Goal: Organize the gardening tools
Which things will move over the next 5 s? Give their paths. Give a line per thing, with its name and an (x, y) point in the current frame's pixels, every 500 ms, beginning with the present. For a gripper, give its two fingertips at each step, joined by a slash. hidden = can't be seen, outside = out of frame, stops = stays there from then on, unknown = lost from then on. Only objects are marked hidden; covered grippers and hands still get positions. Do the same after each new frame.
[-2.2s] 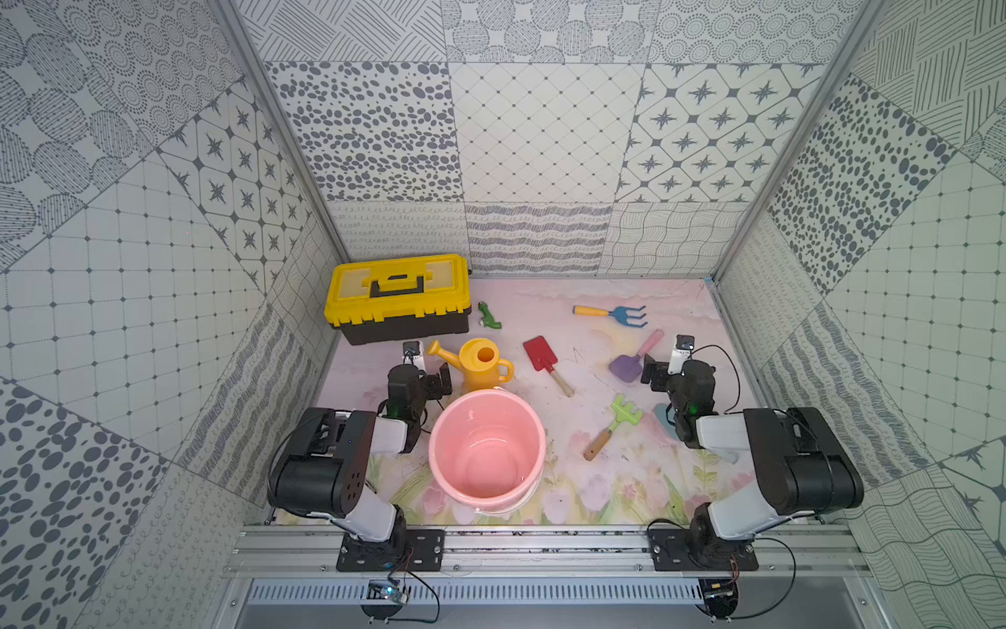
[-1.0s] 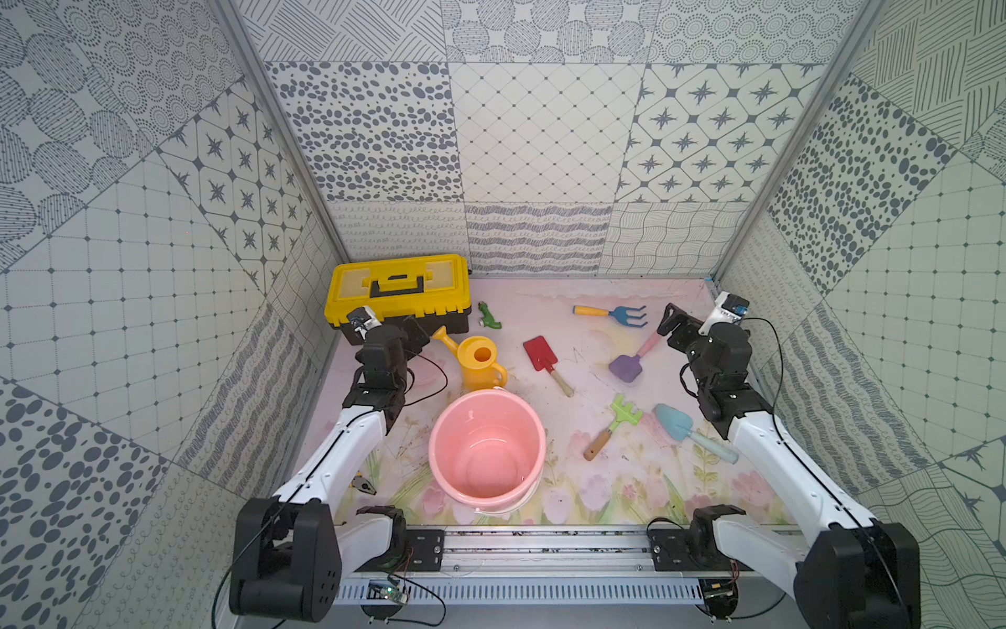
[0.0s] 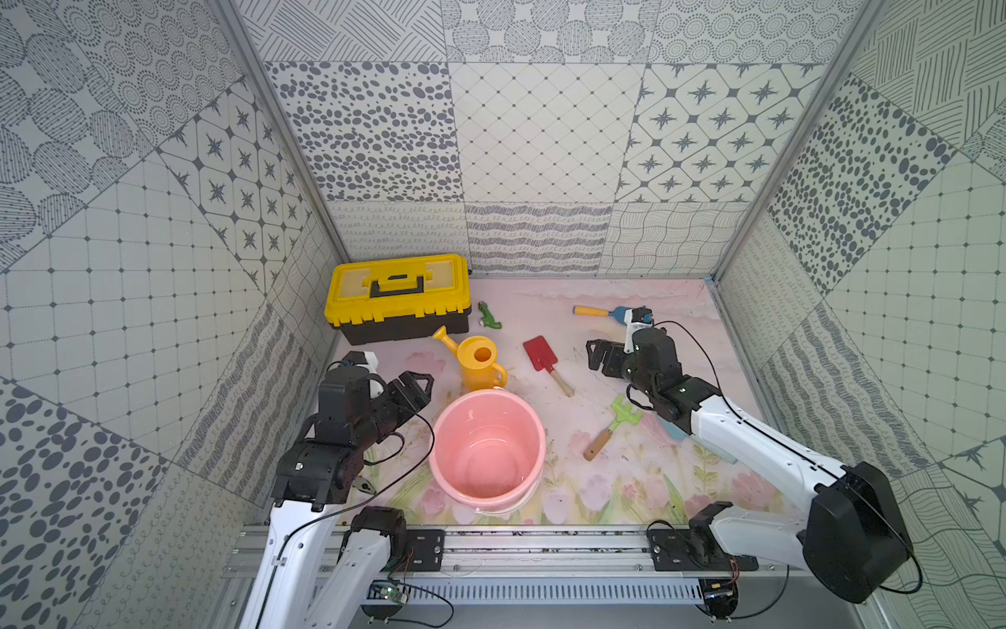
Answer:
pink bucket: (487, 451) (489, 451) (494, 451) (505, 404) (543, 322) (562, 268) (540, 281) (535, 298) (536, 324) stops
red shovel with wooden handle: (547, 363) (547, 363) (547, 363) (547, 363) (547, 363) (547, 363) (547, 363) (552, 373) (563, 393) stops
robot's left gripper: (408, 395)/(431, 377) (433, 438)/(452, 429) (448, 450)/(452, 448) (455, 411)/(460, 409) (499, 328)/(503, 326) (524, 273)/(528, 271) (505, 286)/(508, 284) (501, 306)/(505, 304) (496, 330)/(507, 323) (482, 331)/(513, 314) (438, 382)/(471, 366)
robot's right gripper: (587, 344)/(621, 349) (589, 345)/(623, 350) (589, 346)/(624, 351) (591, 346)/(626, 352) (613, 337)/(650, 348) (613, 337)/(650, 348) (613, 338)/(649, 349) (612, 338)/(648, 349) (611, 338)/(648, 349) (578, 350)/(614, 349) (504, 395)/(535, 370)

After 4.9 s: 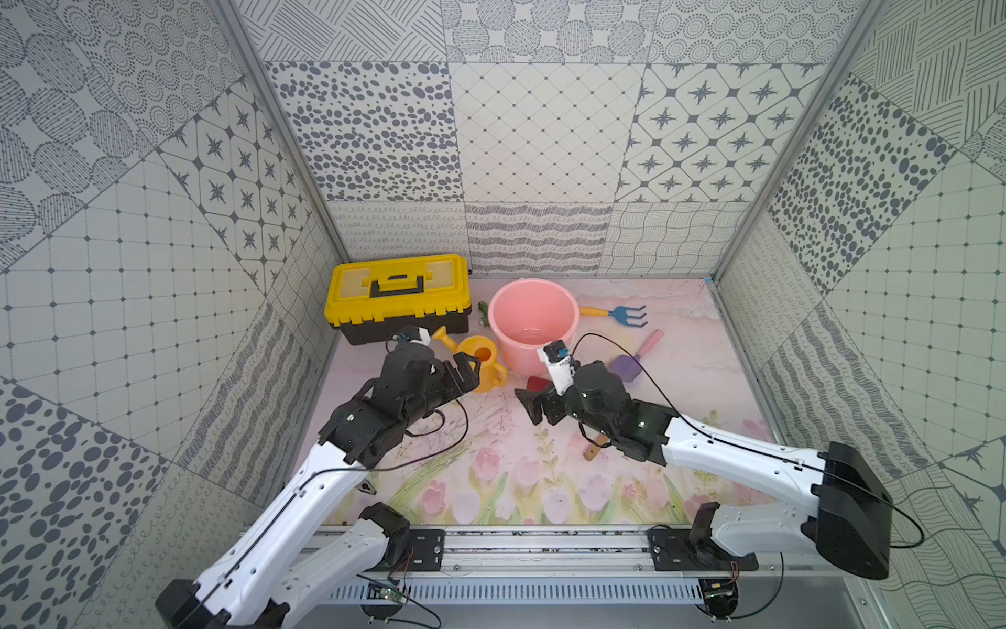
yellow watering can: (476, 362) (476, 362) (474, 362) (477, 353) (493, 334) (618, 287) (604, 320) (596, 327) stops
robot's left gripper: (445, 376)/(478, 360) (421, 401)/(452, 385) (419, 404)/(449, 388) (419, 404)/(449, 388) (417, 404)/(447, 389) (453, 398)/(485, 386) (476, 392)/(514, 389) stops
robot's right gripper: (517, 390)/(549, 367) (477, 378)/(504, 358) (484, 383)/(500, 369) (480, 382)/(486, 377) (508, 361)/(515, 355) (621, 314)/(630, 314) (607, 336)/(615, 336) (600, 346)/(607, 346) (592, 347)/(619, 347) (643, 337)/(674, 350) (641, 339)/(664, 351)

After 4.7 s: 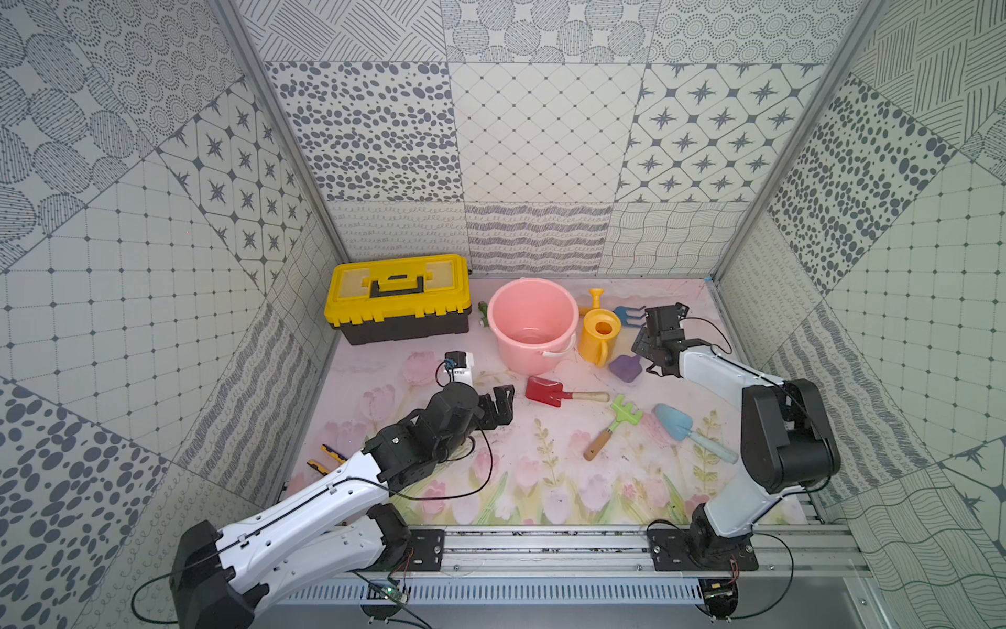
purple shovel with pink handle: (633, 359) (635, 360) (638, 366) (643, 377) (646, 378) (646, 381) (646, 381) (644, 374) (611, 355) (588, 362) (588, 362)
robot's left gripper: (475, 388)/(513, 386) (475, 388)/(513, 386) (475, 387)/(512, 385) (474, 388)/(511, 386) (474, 388)/(511, 386) (474, 388)/(511, 386) (476, 389)/(512, 389) (485, 395)/(521, 396) (538, 378)/(560, 380) (579, 361)/(595, 363) (575, 353)/(590, 355)
robot's right gripper: (643, 341)/(670, 353) (643, 344)/(665, 355) (655, 357)/(675, 370) (655, 371)/(680, 388) (645, 352)/(669, 367) (633, 386)/(659, 403) (637, 399)/(650, 407) (643, 388)/(651, 393) (608, 387)/(618, 386) (589, 395)/(598, 392) (591, 395)/(600, 391)

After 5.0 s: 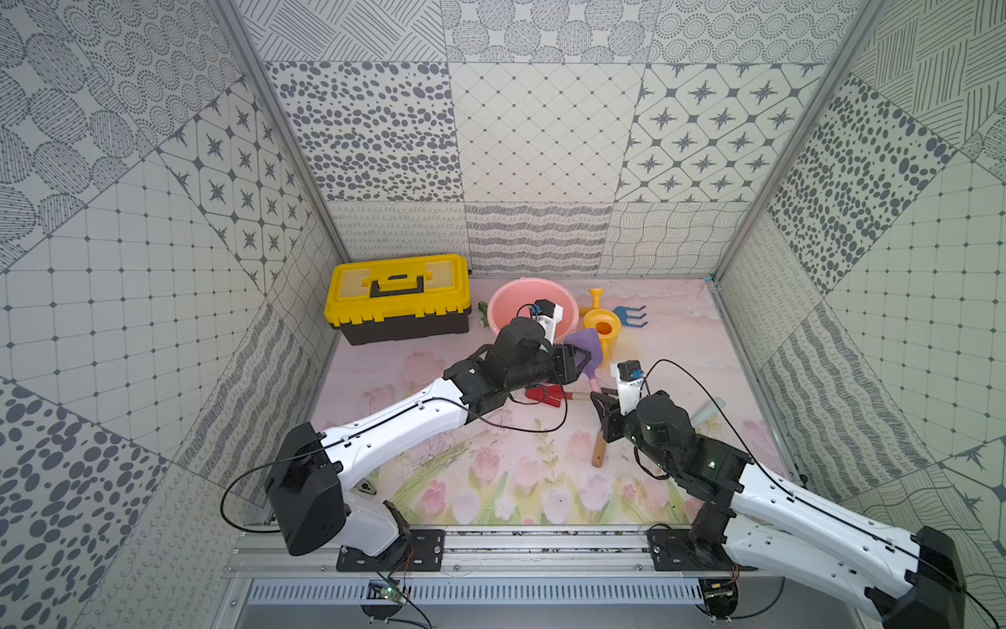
purple shovel with pink handle: (588, 362) (587, 364) (584, 366) (580, 365) (568, 336) (543, 274) (530, 282) (526, 316) stops
robot's left gripper: (575, 353)/(590, 355) (561, 352)/(578, 353) (549, 356)/(565, 356) (566, 351)/(567, 350) (563, 317)/(565, 317) (539, 244)/(542, 245) (525, 257)/(527, 258) (512, 271)/(535, 278) (507, 340)/(533, 343) (513, 381)/(541, 389) (513, 384)/(541, 390)
robot's right gripper: (591, 395)/(600, 391) (592, 395)/(601, 392) (595, 394)/(604, 391) (587, 399)/(595, 395) (580, 398)/(614, 385) (588, 395)/(625, 386) (588, 396)/(625, 387) (591, 393)/(629, 385) (632, 374)/(662, 380) (650, 340)/(669, 353) (644, 312)/(658, 321)

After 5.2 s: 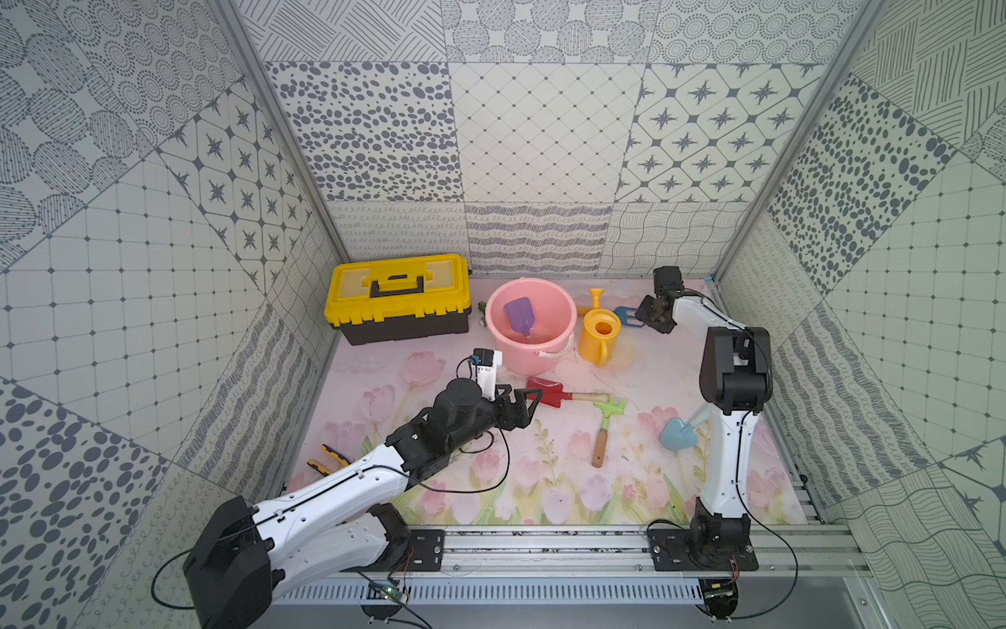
blue hand fork with yellow handle: (611, 314) (612, 315) (614, 316) (634, 313) (660, 305) (617, 311) (568, 301) (543, 314) stops
robot's right gripper: (642, 314)/(655, 322) (643, 315)/(647, 317) (648, 318)/(649, 319) (664, 322)/(666, 323) (710, 312)/(712, 313) (674, 294)/(676, 295) (606, 281)/(609, 281) (548, 294)/(549, 292) (538, 295)/(570, 276) (615, 346)/(657, 351) (655, 429)/(692, 454)

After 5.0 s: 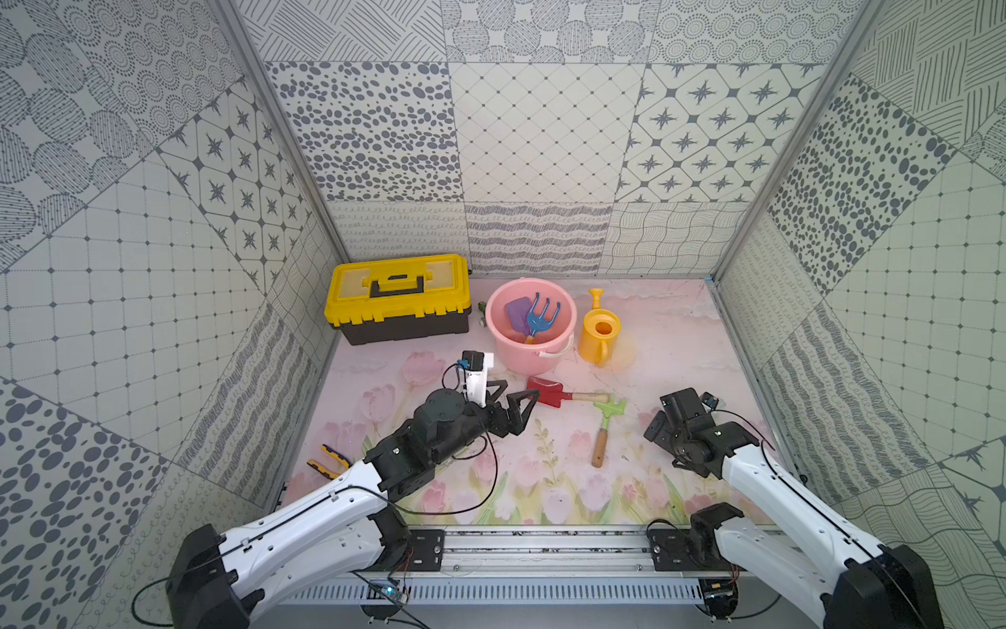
light blue trowel: hidden hidden hidden (690, 418) (690, 418) (690, 411) (685, 388) (617, 361) (576, 350) (565, 356) (563, 357)
robot's left gripper: (507, 381)/(536, 392) (511, 384)/(539, 396) (512, 381)/(542, 393) (511, 382)/(542, 394) (511, 382)/(542, 394) (511, 382)/(541, 394) (513, 384)/(544, 396) (515, 376)/(548, 386) (544, 363)/(566, 370) (551, 337)/(564, 340) (554, 332)/(555, 332)
robot's right gripper: (655, 429)/(692, 454) (645, 424)/(677, 451) (638, 384)/(667, 409) (646, 363)/(674, 389) (667, 406)/(697, 436) (666, 430)/(683, 448) (667, 422)/(676, 430) (600, 388)/(611, 387) (579, 394)/(589, 389) (568, 406)/(577, 400) (561, 410)/(591, 390)

